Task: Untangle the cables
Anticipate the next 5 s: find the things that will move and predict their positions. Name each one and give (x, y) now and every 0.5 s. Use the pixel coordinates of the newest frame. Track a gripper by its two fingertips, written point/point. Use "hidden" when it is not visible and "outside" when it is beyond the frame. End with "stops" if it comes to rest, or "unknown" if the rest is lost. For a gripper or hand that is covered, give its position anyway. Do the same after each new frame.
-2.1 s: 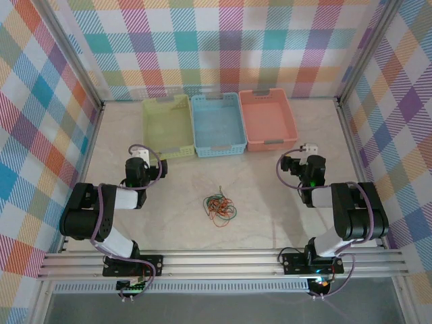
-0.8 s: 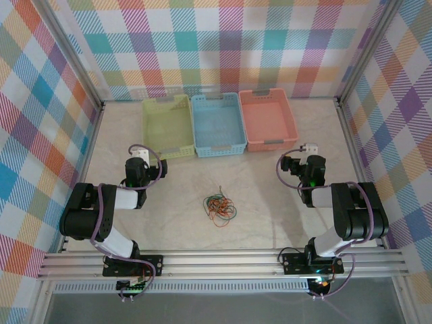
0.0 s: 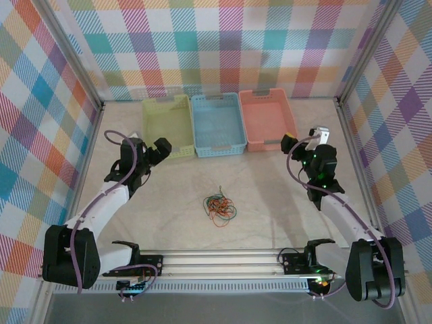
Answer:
black cable: (217, 202) (217, 202) (217, 202) (217, 202) (217, 202) (217, 202) (218, 201) (220, 197) (221, 194) stops
robot's left gripper: (149, 157)/(166, 144) (165, 163)/(183, 154) (168, 163)/(185, 155) (169, 164)/(186, 156) (170, 165)/(187, 158) (173, 167)/(191, 160) (184, 173)/(200, 166) (202, 182)/(214, 179) (208, 185)/(219, 183) (213, 190)/(223, 190) (210, 189)/(218, 190)
robot's right gripper: (287, 134)/(308, 137) (257, 141)/(272, 140) (225, 184)/(228, 172) (214, 187)/(218, 180) (213, 190)/(218, 183) (219, 189)/(222, 187) (220, 184)/(221, 183) (222, 178)/(223, 178) (228, 174)/(229, 174) stops

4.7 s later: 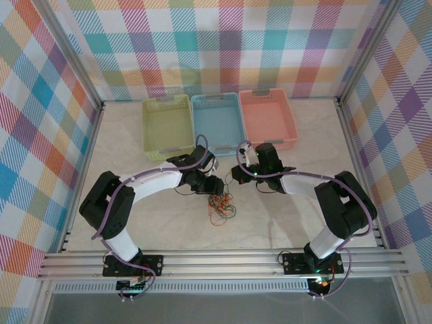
black cable: (221, 193) (221, 192) (221, 191) (221, 189) (222, 188) (222, 188) (222, 187) (220, 186) (218, 184) (214, 182) (212, 181)
orange cable: (220, 207) (219, 205) (219, 204) (219, 203) (219, 202) (220, 202) (217, 201) (213, 198) (208, 196) (201, 194) (196, 193)
green cable: (223, 205) (222, 203) (222, 202) (223, 201) (223, 200) (223, 200) (221, 200) (216, 198) (211, 197) (205, 195) (200, 194)
robot's left gripper: (212, 191)/(221, 192) (209, 187)/(215, 188) (207, 185)/(211, 186) (205, 184)/(214, 185) (209, 179)/(221, 183) (208, 180)/(220, 186) (203, 180)/(211, 184) (196, 176)/(202, 179) (192, 171)/(197, 173) (183, 168)/(187, 169) (169, 163)/(173, 163)
robot's right gripper: (231, 172)/(231, 172) (230, 172)/(231, 172) (231, 174)/(231, 174) (229, 171)/(230, 171) (227, 168)/(228, 168) (228, 168)/(228, 168) (229, 168)/(229, 167) (231, 168)/(232, 168) (234, 168)/(234, 168) (237, 166)/(238, 166) (247, 162)/(248, 162)

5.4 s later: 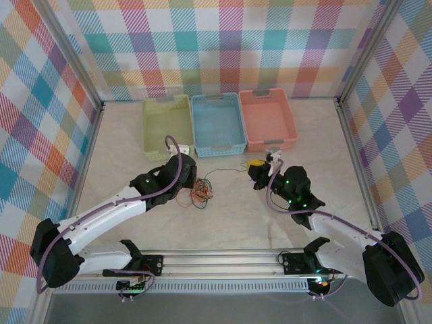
black cable: (213, 181) (213, 181) (217, 178) (222, 176) (223, 176) (223, 175) (222, 173) (219, 169) (210, 166) (211, 165) (216, 170)
orange cable: (196, 193) (196, 193) (196, 193) (196, 193) (196, 193) (196, 193) (195, 193) (192, 192) (184, 190) (188, 191) (198, 192)
green cable: (200, 194) (200, 194) (200, 194) (200, 194) (200, 194) (200, 194) (198, 194) (194, 194) (181, 192) (187, 192) (198, 193)
robot's left gripper: (178, 166)/(191, 167) (204, 175)/(218, 180) (194, 172)/(203, 175) (181, 168)/(186, 168) (206, 176)/(221, 183) (202, 173)/(210, 177) (192, 165)/(194, 166) (178, 158)/(180, 159) (168, 157)/(169, 157) (175, 159)/(176, 159) (199, 156)/(199, 157)
robot's right gripper: (248, 163)/(248, 162) (247, 163)/(247, 163) (251, 161)/(251, 161) (268, 157)/(269, 157) (263, 159)/(264, 159) (263, 159)/(263, 158) (262, 159)/(263, 159) (269, 157)/(269, 157) (272, 158)/(273, 158) (274, 157)/(275, 158) (262, 162)/(272, 161)

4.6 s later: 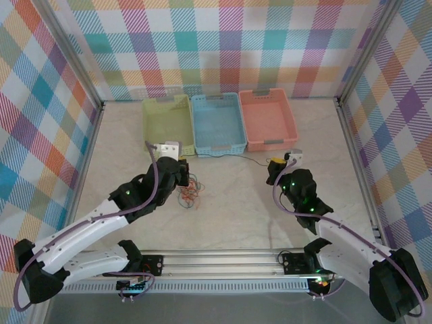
black cable: (212, 165) (217, 171) (221, 176) (225, 181) (231, 186) (240, 180) (234, 156) (219, 147) (205, 134) (195, 116) (186, 98)
orange cable: (189, 192) (200, 192) (210, 192) (217, 195) (224, 199) (232, 200) (225, 198) stops
green cable: (188, 192) (200, 193) (212, 194) (218, 197) (225, 202) (235, 204) (229, 199) stops
robot's left gripper: (181, 158)/(182, 158) (202, 157)/(202, 158) (212, 159)/(212, 159) (223, 165)/(224, 165) (235, 172)/(235, 173) (238, 159)/(238, 159) (225, 136)/(225, 136) (202, 118)/(202, 118) (195, 114)/(195, 114) (152, 84)/(152, 84) (150, 52)/(150, 52)
robot's right gripper: (271, 159)/(272, 159) (260, 163)/(270, 162) (235, 176)/(238, 171) (225, 185)/(228, 177) (225, 182)/(228, 175) (223, 182)/(226, 177) (221, 182)/(223, 177) (223, 180)/(226, 176) stops

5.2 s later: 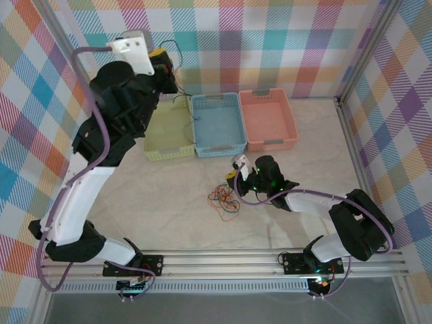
black cable: (182, 91) (197, 85) (205, 90) (218, 112) (219, 124) (217, 134) stops
robot's left gripper: (161, 50)/(162, 50) (183, 46)/(183, 46) (197, 56)/(197, 56) (206, 91)/(207, 91) (209, 104)/(209, 104) (204, 119)/(213, 117) (195, 129)/(207, 127) (206, 173)/(216, 171) (218, 180)/(226, 181) (227, 180)/(236, 186) (238, 176)/(245, 183)
robot's right gripper: (225, 178)/(227, 177) (226, 178)/(227, 176) (226, 178)/(227, 176) (226, 178)/(227, 176) (226, 178)/(227, 177) (225, 178)/(227, 176) (226, 177)/(226, 177) (228, 172)/(229, 172) (235, 165)/(235, 165) (237, 163)/(237, 163) (237, 162)/(237, 162)

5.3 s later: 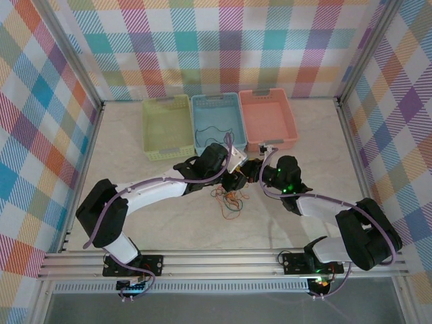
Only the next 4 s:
orange cable: (229, 199) (230, 198) (234, 194) (238, 193) (242, 192) stops
green cable: (230, 197) (230, 197) (234, 193) (238, 192) (242, 190) (243, 189) (244, 188) (245, 184) (245, 181)
robot's left gripper: (239, 172)/(246, 179) (242, 173)/(247, 179) (246, 170)/(250, 174) (246, 170)/(249, 172) (246, 168)/(249, 170) (246, 169)/(249, 171) (245, 173)/(247, 176) stops
robot's right gripper: (238, 161)/(238, 161) (237, 163)/(238, 163) (245, 161)/(246, 161) (246, 162)/(247, 162) (246, 161)/(246, 160) (246, 160)/(246, 160) (251, 155)/(252, 155) (252, 150)/(252, 150) (253, 141)/(253, 141)

